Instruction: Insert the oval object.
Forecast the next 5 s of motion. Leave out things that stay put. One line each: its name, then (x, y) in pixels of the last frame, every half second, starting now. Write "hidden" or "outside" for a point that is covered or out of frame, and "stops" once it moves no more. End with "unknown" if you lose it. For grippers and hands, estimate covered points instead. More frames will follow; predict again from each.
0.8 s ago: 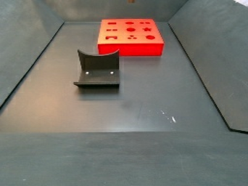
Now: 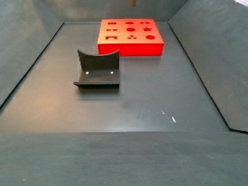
brown oval peg: (133, 3) (129, 5) (125, 7) (126, 9) (125, 8) (124, 6) (123, 5) (125, 5) (124, 5) (125, 6) (126, 8)

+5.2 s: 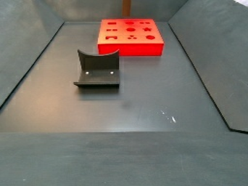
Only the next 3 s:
brown oval peg: (126, 8) (128, 9) (129, 11) (129, 11) (130, 11) stops

